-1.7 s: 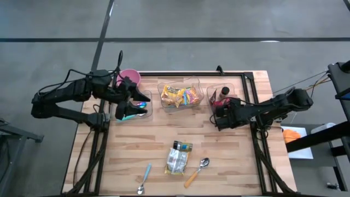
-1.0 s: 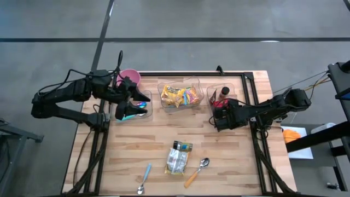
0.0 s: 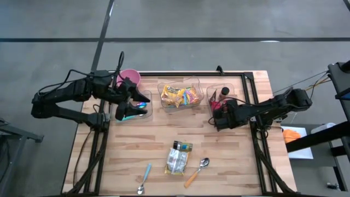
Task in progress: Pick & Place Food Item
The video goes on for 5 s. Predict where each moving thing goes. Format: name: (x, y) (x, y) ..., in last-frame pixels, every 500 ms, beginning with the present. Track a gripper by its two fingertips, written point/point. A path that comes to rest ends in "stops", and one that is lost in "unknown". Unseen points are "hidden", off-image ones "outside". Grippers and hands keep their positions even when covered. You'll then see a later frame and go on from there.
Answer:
robot's left gripper: (150, 101)/(146, 113) (150, 101)/(146, 113) (150, 102)/(146, 113) (149, 103)/(146, 114) (149, 100)/(149, 111) (153, 111)/(153, 122) (151, 113)/(151, 124) (149, 115)/(150, 125) (149, 107)/(149, 119) (145, 105)/(143, 116) (143, 106)/(141, 118)
robot's right gripper: (223, 107)/(236, 105) (224, 107)/(237, 105) (224, 106)/(231, 104) (224, 103)/(226, 102) (216, 117)/(216, 117) (207, 139)/(207, 139) (199, 159)/(199, 158) (189, 150)/(189, 149) (180, 148)/(184, 138) (174, 142)/(178, 134) (179, 141)/(182, 133)

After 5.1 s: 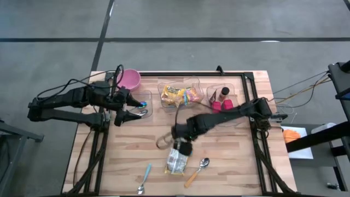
orange-handled spoon: (197, 172) hidden hidden hidden hidden hidden (192, 146) (184, 127) (180, 123) stops
robot's left gripper: (143, 106)/(141, 118) (143, 107)/(141, 118) (143, 109)/(141, 120) (143, 109)/(141, 120) (143, 109)/(141, 120) (143, 110)/(142, 120) (155, 114)/(158, 117) (165, 118)/(168, 119) (168, 118)/(172, 119) stops
robot's right gripper: (183, 146)/(186, 137) (199, 171)/(196, 160) (200, 175)/(195, 166) (199, 177)/(195, 169) (198, 174)/(198, 173) (198, 169)/(198, 168) (194, 145)/(194, 144) (186, 131)/(187, 130) (184, 127)/(184, 127) (181, 127)/(182, 126) (181, 127)/(181, 126)

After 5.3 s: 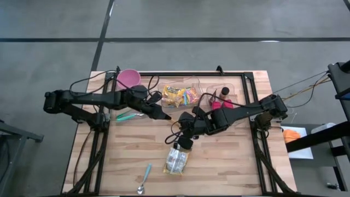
orange-handled spoon: (178, 123) (178, 122) (176, 119) (163, 104) (143, 99) (130, 100) (132, 103) (133, 104) (132, 104) stops
robot's left gripper: (171, 119)/(171, 119) (170, 119)/(171, 120) (170, 117)/(170, 117) (149, 95)/(150, 95) (133, 96)/(133, 96) (118, 96)/(119, 96) (123, 100)/(123, 101) (126, 103)/(127, 103) (127, 106)/(127, 106) (125, 108)/(127, 108) (124, 109)/(126, 110)
robot's right gripper: (181, 127)/(181, 126) (180, 127)/(181, 126) (178, 130)/(181, 124) (181, 123)/(185, 117) (187, 118)/(191, 111) stops

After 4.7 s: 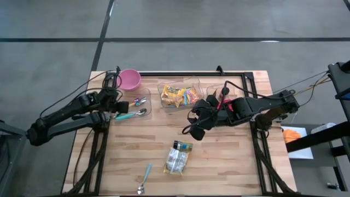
robot's left gripper: (125, 108)/(127, 108) (125, 110)/(126, 110) (125, 112)/(126, 112) (125, 112)/(125, 112) (125, 111)/(125, 112) (126, 110)/(127, 111) (127, 110)/(127, 111) (126, 111)/(128, 112) (125, 111)/(129, 114) (127, 106)/(133, 110) (128, 107)/(134, 112)

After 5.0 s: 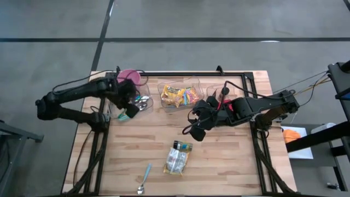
light blue-handled spoon: (144, 179) (144, 179) (144, 179) (144, 179) (144, 179) (144, 179) (144, 179) (143, 178) (143, 174) (140, 165) (140, 134)
robot's left gripper: (128, 107)/(134, 112) (138, 136)/(142, 143) (145, 156)/(151, 162) (146, 160)/(153, 165) (144, 163)/(151, 168) (145, 170)/(152, 176) (143, 172)/(150, 177) (145, 173)/(145, 174) (145, 170)/(146, 171) (143, 161)/(144, 162) (143, 132)/(144, 132)
robot's right gripper: (189, 120)/(192, 114) (192, 118)/(197, 113) (193, 118)/(197, 112) (200, 117)/(204, 111) (201, 113)/(205, 107) (205, 110)/(209, 104) stops

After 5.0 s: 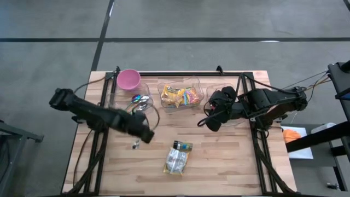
light blue-handled spoon: (140, 134) (136, 108) (131, 102) (130, 103) (132, 105) (132, 107) (133, 110) stops
robot's left gripper: (143, 132)/(144, 132) (139, 106)/(140, 107) (133, 98)/(134, 99) (131, 100)/(132, 101) (133, 102)/(133, 103) (135, 105)/(136, 106) (135, 108)/(136, 109) (134, 110)/(135, 110) stops

